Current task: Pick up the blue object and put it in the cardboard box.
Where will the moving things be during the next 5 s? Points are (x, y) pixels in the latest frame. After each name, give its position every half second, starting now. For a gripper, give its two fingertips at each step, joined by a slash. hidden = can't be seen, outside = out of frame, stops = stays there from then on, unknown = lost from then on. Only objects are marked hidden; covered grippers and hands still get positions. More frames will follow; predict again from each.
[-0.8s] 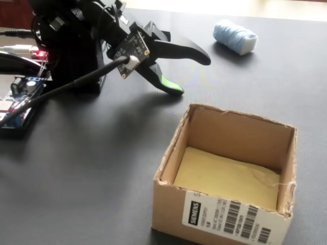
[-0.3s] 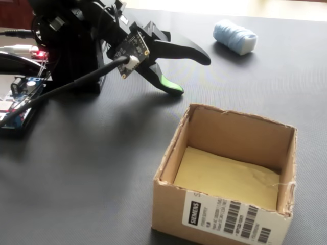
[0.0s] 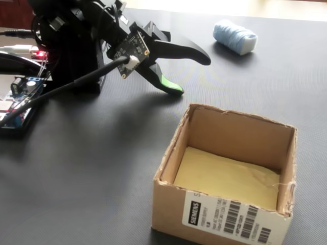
black robot gripper: (182, 92)/(209, 63) (182, 92)/(209, 63) (182, 92)/(209, 63) (182, 92)/(209, 63) (183, 92)/(209, 63) (181, 84)/(206, 53) (175, 68)/(195, 34) (179, 44)/(196, 11) (197, 38)/(218, 9) (214, 46)/(239, 20) (225, 50)/(249, 26)

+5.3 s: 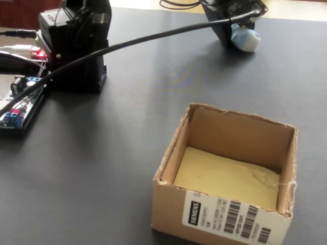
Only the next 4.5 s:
light blue yarn spool: (241, 36) (239, 30) (249, 13) (254, 7) (217, 68) (236, 176) (239, 184) (240, 189) stops
black robot gripper: (229, 49)/(251, 28) (229, 43)/(249, 22) (241, 30)/(259, 4) (245, 28)/(266, 0) (205, 86)/(224, 71) (223, 107)/(240, 91) (234, 81)/(256, 47) (229, 70)/(254, 28) (200, 83)/(224, 48) (185, 91)/(211, 62)

